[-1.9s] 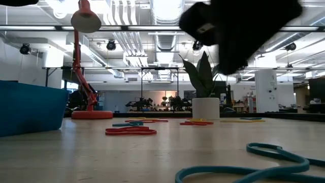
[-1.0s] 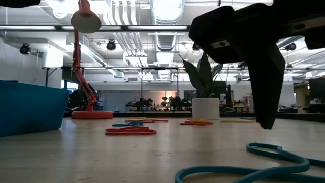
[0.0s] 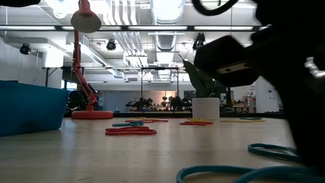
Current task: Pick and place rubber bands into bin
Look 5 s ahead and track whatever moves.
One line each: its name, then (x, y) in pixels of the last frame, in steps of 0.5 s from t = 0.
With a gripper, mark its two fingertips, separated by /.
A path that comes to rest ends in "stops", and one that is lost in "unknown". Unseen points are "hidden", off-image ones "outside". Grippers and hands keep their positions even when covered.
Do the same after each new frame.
teal rubber band: (267, 168) (163, 84) (126, 37) (123, 17) (116, 21) (119, 29) (107, 25) hidden hidden hidden hidden
robot's left gripper: outside outside outside outside outside (119, 3)/outside (113, 1)/(113, 1) outside outside outside outside
robot's right gripper: (289, 174)/(289, 174) (156, 28)/(156, 28) outside outside outside outside outside (146, 11)/(149, 21) (181, 42)/(180, 50) (158, 42)/(156, 55) (145, 119)/(145, 114)

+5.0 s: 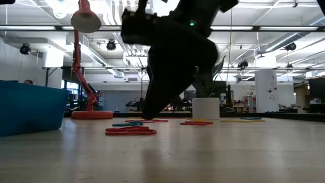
red rubber band: (131, 131) (131, 131) (131, 131) (131, 132) (45, 20) (53, 9) (52, 9) (51, 6) (49, 9) (41, 14) (19, 33)
robot's left gripper: outside outside outside outside outside outside (49, 5)/outside (62, 15)/outside (59, 15)/(55, 9) (55, 18)/(55, 18) (2, 36)/(2, 36)
robot's right gripper: (145, 119)/(145, 114) (136, 118)/(140, 119) (136, 138)/(140, 133) (142, 146)/(142, 145) (61, 21)/(61, 22) (67, 5)/(67, 5) (67, 7)/(67, 7) (64, 2)/(64, 2) (64, 1)/(64, 1) (65, 1)/(67, 4) (79, 7)/(90, 26)

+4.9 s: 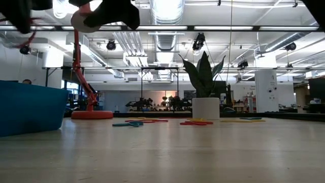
teal rubber band: (128, 124) (128, 124) (128, 124) (128, 124) (128, 124) (128, 124) (129, 124) (129, 124) (102, 87) (76, 59) (70, 50)
robot's left gripper: (27, 34)/(27, 34) outside outside outside (9, 47)/outside (15, 44)/(9, 24) (15, 46)/(9, 28) (13, 47)/(8, 29) (14, 46)/(8, 27) (32, 41)/(25, 24) (54, 27)/(47, 11)
robot's right gripper: (74, 6)/(85, 23) (106, 30)/(113, 45) (124, 40)/(128, 53) (139, 66)/(131, 68) (133, 105)/(128, 103) (142, 125)/(135, 121) (141, 127)/(136, 126) (140, 136)/(140, 136) (100, 80)/(100, 80) (84, 34)/(84, 34) (76, 26)/(76, 26)

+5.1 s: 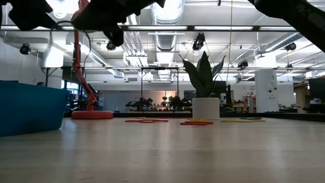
teal rubber band: (70, 48) (62, 42) (62, 47) (56, 58) hidden hidden hidden hidden hidden hidden hidden
robot's left gripper: (58, 26)/(52, 12) (69, 29)/(62, 16) (71, 33)/(69, 30) (67, 33)/(67, 33) outside outside outside outside outside outside outside
robot's right gripper: (75, 24)/(75, 24) (71, 20)/(71, 20) (71, 18)/(71, 18) (77, 27)/(78, 29) (90, 32)/(97, 45) (151, 69)/(154, 73) (170, 45)/(168, 51) (212, 36)/(208, 41) (243, 71)/(241, 75) (261, 82)/(266, 84) (254, 100)/(263, 99)

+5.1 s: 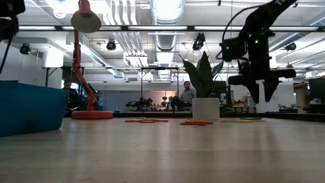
teal rubber band: (251, 118) (252, 118) (249, 118) (248, 118) (248, 118) (249, 118) (247, 114) (245, 109) (244, 104) (225, 81) (167, 54)
robot's left gripper: outside outside outside outside outside outside outside outside outside outside (63, 3)/outside
robot's right gripper: (257, 104)/(266, 103) (259, 117)/(267, 116) (257, 119)/(264, 118) (258, 115)/(263, 115) (256, 118)/(261, 119) (260, 121)/(264, 121) (259, 122)/(261, 122) (258, 122)/(258, 122) (243, 98)/(243, 98) (219, 61)/(219, 61) (180, 41)/(180, 41)

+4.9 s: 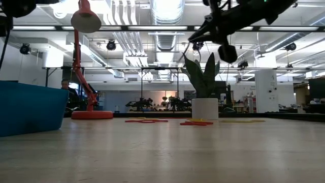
teal rubber band: (180, 57) (113, 39) (73, 35) (68, 17) (65, 21) (67, 24) (70, 26) (70, 27) (50, 36) (15, 53) hidden
robot's left gripper: outside (71, 7)/outside (54, 21)/outside (55, 22)/outside (64, 20)/outside (71, 24)/(69, 7) (80, 12)/outside (81, 2)/(81, 1) (77, 7)/(77, 7) (19, 23)/(19, 23) outside
robot's right gripper: (188, 42)/(188, 42) (125, 18)/(125, 18) (79, 9)/(79, 9) outside outside outside outside outside outside/(75, 1) outside outside/(105, 2)

